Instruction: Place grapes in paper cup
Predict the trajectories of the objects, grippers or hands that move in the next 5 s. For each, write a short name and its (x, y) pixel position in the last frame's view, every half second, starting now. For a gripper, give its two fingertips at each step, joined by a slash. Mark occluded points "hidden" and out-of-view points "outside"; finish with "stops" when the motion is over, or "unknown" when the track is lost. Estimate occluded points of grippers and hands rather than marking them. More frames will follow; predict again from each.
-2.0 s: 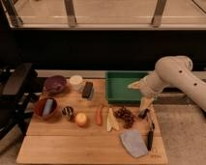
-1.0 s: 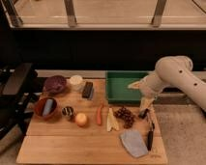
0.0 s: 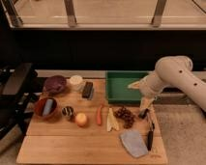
bunch of red grapes: (125, 117) (125, 117) (125, 117) (125, 117) (125, 117) (125, 117) (124, 117) (123, 117) (124, 115) (126, 110) (123, 97)
robot's right gripper: (143, 111)/(131, 90) (143, 111)/(131, 89) (141, 114)/(126, 95) (143, 120)/(131, 101) (140, 123)/(130, 105) (134, 126)/(124, 108) (129, 127)/(120, 111) (125, 121)/(121, 114) (124, 113)/(123, 112) (127, 107)/(127, 106) (127, 93)/(126, 92)

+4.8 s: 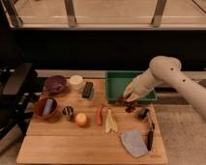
bunch of red grapes: (127, 103) (116, 88) (106, 75) (96, 74) (86, 73) (86, 73) (85, 71) (79, 68) (74, 67) (73, 70) (73, 73)
robot's right gripper: (128, 100)/(127, 99) (119, 81)/(118, 80) (106, 71)/(105, 70) (93, 69)/(92, 68) (87, 68)/(86, 67) (87, 68)/(86, 67) (86, 66)/(85, 65) (81, 62)/(81, 61) (76, 63)/(76, 62) (75, 66)/(74, 65) (75, 69)/(74, 68)

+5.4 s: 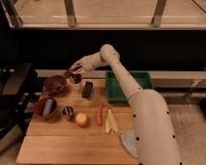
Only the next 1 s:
robot's right gripper: (76, 74)/(74, 68) (80, 82)/(75, 66) (80, 84)/(75, 68)

